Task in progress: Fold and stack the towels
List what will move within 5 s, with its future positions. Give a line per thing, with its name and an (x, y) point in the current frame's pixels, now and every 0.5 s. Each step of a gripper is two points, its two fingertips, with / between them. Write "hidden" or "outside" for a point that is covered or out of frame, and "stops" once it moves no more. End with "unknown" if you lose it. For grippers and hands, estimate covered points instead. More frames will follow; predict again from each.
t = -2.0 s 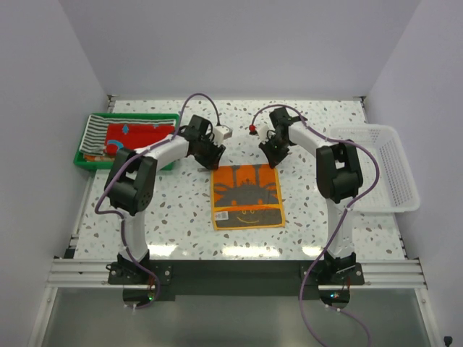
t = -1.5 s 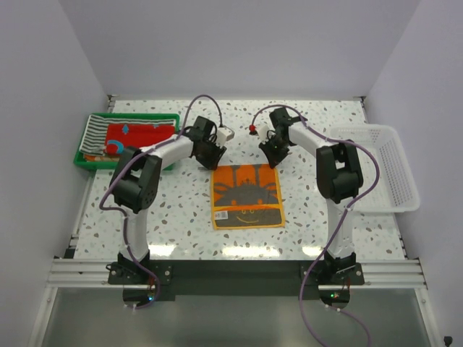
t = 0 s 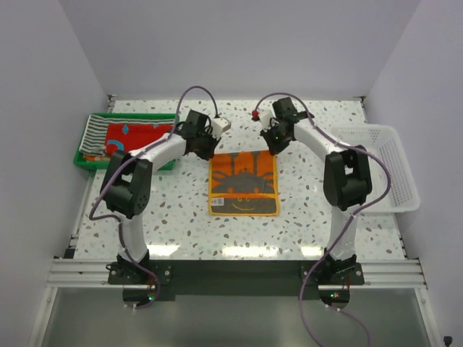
orange and grey crab towel: (244, 184) (244, 189) (244, 198) (245, 201) (244, 202) (244, 203) (244, 203) (244, 203) (244, 200) (245, 196) (247, 193)
robot's left gripper: (212, 156)/(212, 156) (210, 166)/(210, 166) (210, 190)/(210, 190) (211, 200)/(211, 200) (211, 202)/(211, 202) (205, 206)/(212, 208) (205, 200)/(217, 201) (216, 210)/(221, 211) (223, 211)/(228, 211) (203, 184)/(223, 180) (157, 180)/(179, 173)
robot's right gripper: (272, 153)/(272, 153) (274, 166)/(274, 166) (275, 188)/(275, 188) (276, 195)/(276, 195) (276, 203)/(276, 203) (270, 211)/(274, 210) (267, 214)/(273, 213) (266, 216)/(271, 216) (271, 192)/(276, 193) (255, 190)/(273, 184) (218, 214)/(229, 204)

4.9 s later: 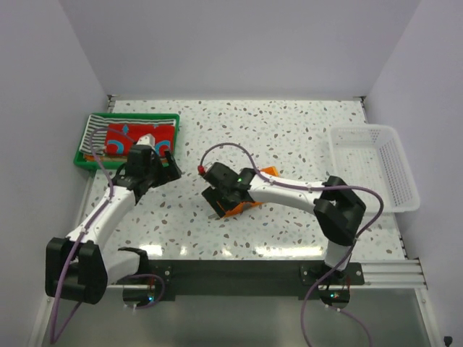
orange and grey crab towel: (246, 193) (247, 193) (247, 193) (247, 193) (243, 192) (240, 191) (237, 189) (188, 145) (179, 128) (168, 121) (160, 127)
robot's left gripper: (159, 180)/(181, 172) (153, 184)/(176, 178) (153, 185)/(176, 179) (180, 195)/(199, 187) (199, 202)/(215, 191) (213, 203)/(223, 195) (215, 189)/(215, 189) (176, 134)/(177, 134) (171, 110)/(171, 110) (153, 108)/(153, 108) (138, 118)/(138, 118)
robot's right gripper: (220, 211)/(233, 201) (217, 217)/(225, 208) (222, 212)/(222, 212) (221, 212)/(221, 212) (219, 209)/(219, 209) (216, 208)/(216, 208) (209, 214)/(223, 203) (222, 209)/(241, 193) (235, 210)/(254, 194) stops

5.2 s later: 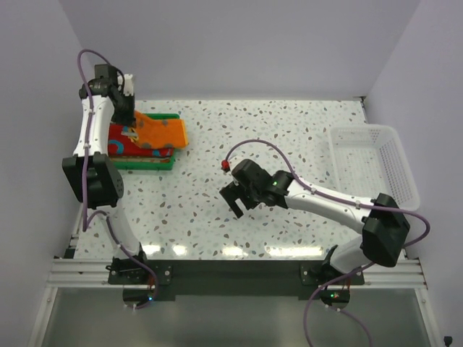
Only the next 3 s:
orange and grey crab towel: (158, 132) (151, 131) (144, 131) stops
robot's left gripper: (135, 125)/(135, 125) (122, 129)/(122, 129) (117, 129)/(118, 129) (96, 124)/(122, 125) (107, 127)/(137, 121) (85, 163)/(116, 152) (97, 172)/(127, 161)
robot's right gripper: (234, 209)/(253, 193) (233, 210)/(252, 194) (233, 211)/(251, 195) (240, 201)/(260, 188) (296, 164)/(323, 166) (336, 170)/(366, 177) (350, 187)/(382, 194)

